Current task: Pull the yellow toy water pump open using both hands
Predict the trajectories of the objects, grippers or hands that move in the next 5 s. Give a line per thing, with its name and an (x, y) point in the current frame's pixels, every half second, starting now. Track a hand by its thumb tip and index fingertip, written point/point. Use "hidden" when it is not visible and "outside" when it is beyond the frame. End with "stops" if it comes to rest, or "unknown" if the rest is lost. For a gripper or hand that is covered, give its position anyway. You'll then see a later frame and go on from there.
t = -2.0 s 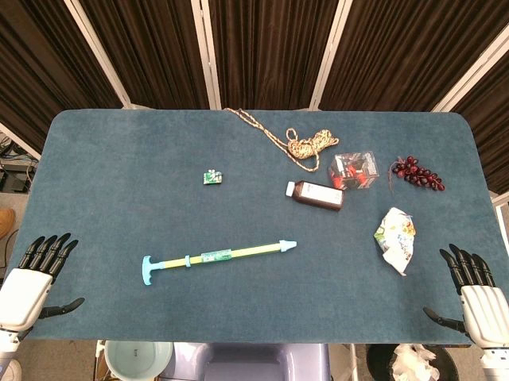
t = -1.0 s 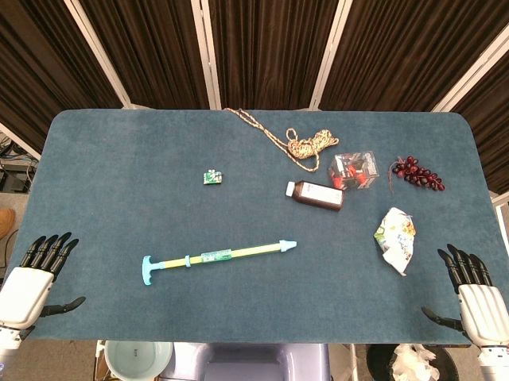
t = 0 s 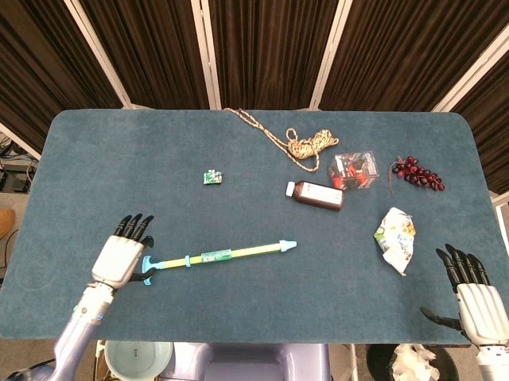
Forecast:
yellow toy water pump: (218, 256) (218, 256) (218, 256) (218, 253) (217, 233) (231, 237) (256, 260) (256, 259) (261, 258) (263, 259) (266, 261)
brown bottle with white cap: (317, 195) (317, 195) (317, 195) (317, 195) (317, 195) (322, 197) (343, 203) stops
left hand: (155, 270)/(152, 244) (169, 266)/(166, 248) (175, 268)/(171, 253) (175, 267)/(170, 254) (181, 258)/(178, 244) (196, 263)/(195, 248) (215, 278)/(217, 263) (215, 277)/(217, 261) (219, 274)/(221, 259) (222, 275)/(223, 260) (225, 277)/(226, 262)
right hand: (421, 308)/(437, 249) (420, 306)/(436, 248) (418, 305)/(435, 248) (418, 304)/(435, 247) (414, 302)/(430, 245) (412, 301)/(428, 244) (413, 301)/(428, 245) (401, 297)/(412, 248) (362, 282)/(368, 242) (338, 274)/(344, 241) (324, 270)/(330, 244)

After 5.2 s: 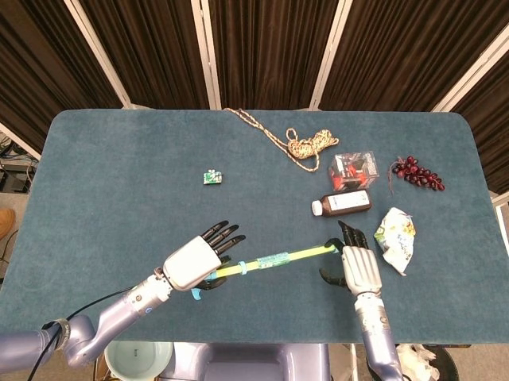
yellow toy water pump: (267, 262) (271, 265) (272, 267) (275, 266) (277, 260) (279, 253) (283, 246) (285, 244) (289, 241) stops
left hand: (226, 278)/(227, 263) (231, 281)/(232, 265) (231, 280)/(232, 265) (228, 281)/(231, 266) (218, 279)/(218, 263) (201, 272)/(200, 257) (189, 266)/(187, 251) (185, 265)/(182, 250) (176, 268)/(186, 233) (145, 277)/(155, 225) (111, 287)/(108, 229)
right hand: (320, 269)/(325, 245) (315, 267)/(320, 246) (317, 265)/(321, 251) (325, 263)/(329, 250) (339, 254)/(344, 241) (359, 245)/(364, 231) (379, 239)/(384, 225) (386, 237)/(392, 223) (388, 244)/(400, 214) (396, 267)/(410, 220) (406, 292)/(418, 236)

